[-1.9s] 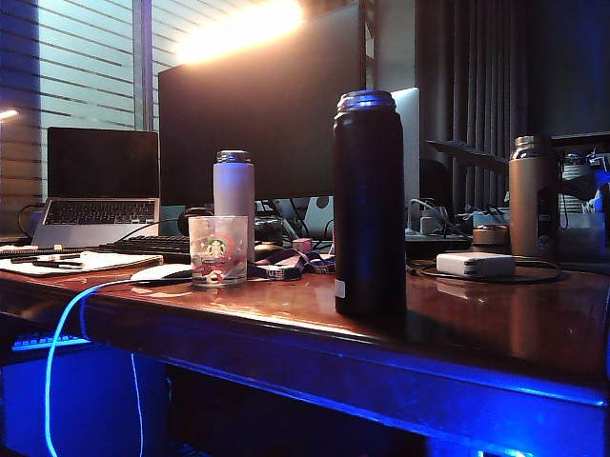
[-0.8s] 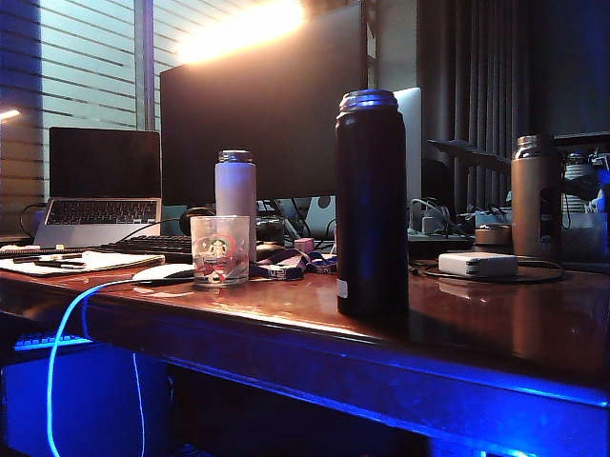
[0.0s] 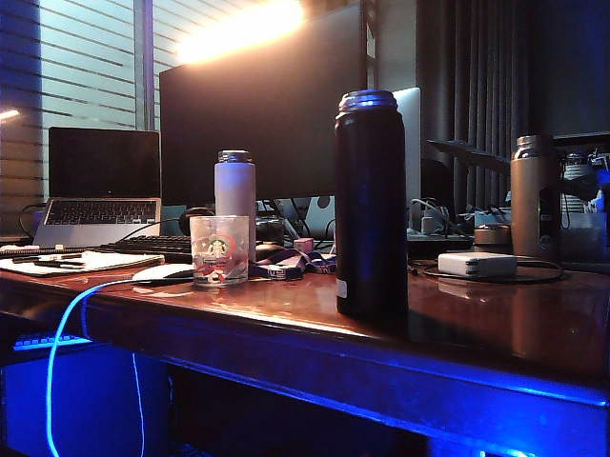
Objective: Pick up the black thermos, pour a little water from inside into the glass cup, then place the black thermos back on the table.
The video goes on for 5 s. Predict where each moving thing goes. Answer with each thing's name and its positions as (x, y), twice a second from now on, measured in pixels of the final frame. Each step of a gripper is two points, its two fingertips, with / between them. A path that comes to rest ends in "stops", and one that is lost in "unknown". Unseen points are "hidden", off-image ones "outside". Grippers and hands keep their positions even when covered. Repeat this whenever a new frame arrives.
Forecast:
robot's left gripper: outside (65, 0)/outside outside outside (69, 3)/outside stops
robot's right gripper: outside (493, 89)/(496, 92) (432, 119)/(465, 135) (406, 114)/(458, 137) (358, 151)/(409, 168) (349, 171)/(400, 184) (340, 182)/(391, 191) (336, 176)/(387, 183) (315, 193)/(366, 197) (314, 189)/(367, 192) (317, 203)/(368, 206)

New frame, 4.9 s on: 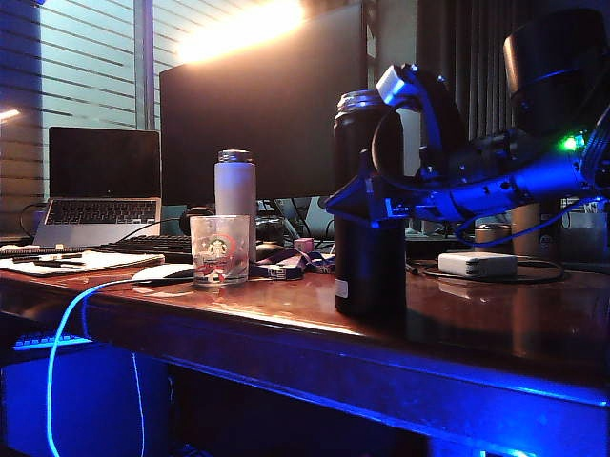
black thermos: (369, 204) (370, 204) (370, 204) (370, 204) (368, 201) (357, 175) (343, 156) (322, 157) (304, 174) (308, 182) (303, 181)
robot's right gripper: (317, 201)/(367, 204) (319, 203)/(365, 206) (324, 203)/(365, 206) (324, 203)/(365, 206) (324, 203)/(365, 206) (334, 196)/(377, 198) (298, 150)/(344, 154) (282, 163)/(330, 163) (270, 168)/(316, 161) (276, 186)/(322, 177) (271, 181)/(317, 173)

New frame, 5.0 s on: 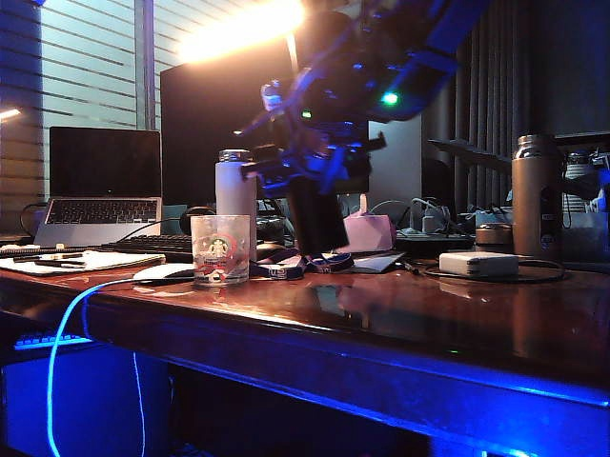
black thermos: (303, 181) (300, 191) (300, 196) (290, 189) (287, 191) (289, 200) (291, 201) (294, 201) (296, 197) stops
robot's right gripper: (271, 181)/(317, 173) (268, 182)/(313, 173) (267, 201)/(310, 185) (267, 201)/(309, 183) (247, 187)/(290, 173) (260, 209)/(298, 185) (262, 211)/(297, 183) (266, 214)/(294, 181) (273, 209)/(295, 171) (275, 209)/(293, 169) (280, 216)/(292, 174)

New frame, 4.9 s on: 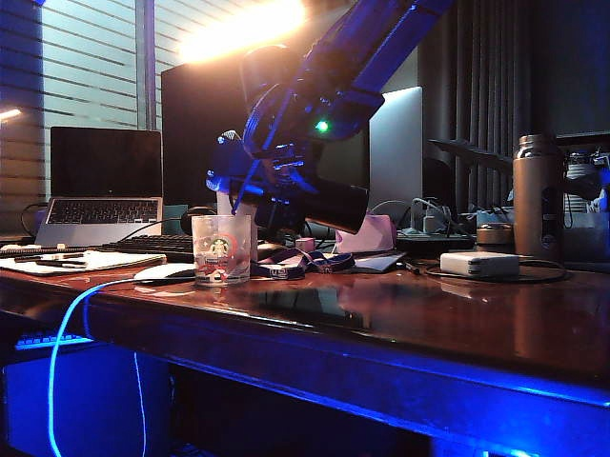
black thermos: (296, 197) (304, 188) (303, 186) (301, 185) (300, 185) (300, 185) (300, 185) (300, 184) (299, 183) stops
robot's right gripper: (278, 216)/(291, 174) (291, 207)/(299, 164) (291, 206)/(296, 163) (285, 205)/(291, 162) (285, 205)/(291, 162) (285, 205)/(291, 162) (286, 205)/(290, 161) (286, 202)/(290, 159) (284, 202)/(291, 159) (278, 201)/(292, 160) (271, 194)/(298, 160)

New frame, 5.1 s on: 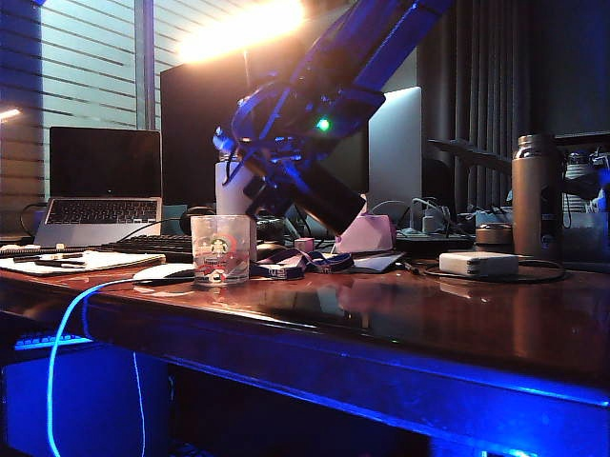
black thermos: (299, 178) (308, 133) (321, 76) (338, 23) (350, 24) (365, 56) (379, 109) (379, 135) (363, 143) (353, 176) (356, 192)
robot's right gripper: (272, 193)/(300, 158) (275, 157)/(309, 128) (293, 87)/(331, 60) (311, 27)/(355, 2) (323, 15)/(370, 0) (329, 58)/(376, 48) (342, 119)/(392, 112) (335, 136)/(386, 132) (333, 135)/(384, 132) (312, 180)/(360, 176) (321, 189)/(368, 192)

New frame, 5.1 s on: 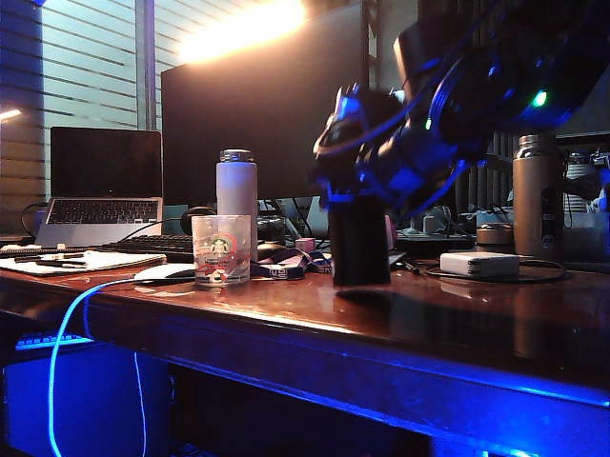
robot's right gripper: (315, 198)/(362, 200) (306, 200)/(360, 203) (302, 156)/(361, 163) (308, 112)/(367, 122) outside outside (586, 104)/(591, 103) outside outside outside outside

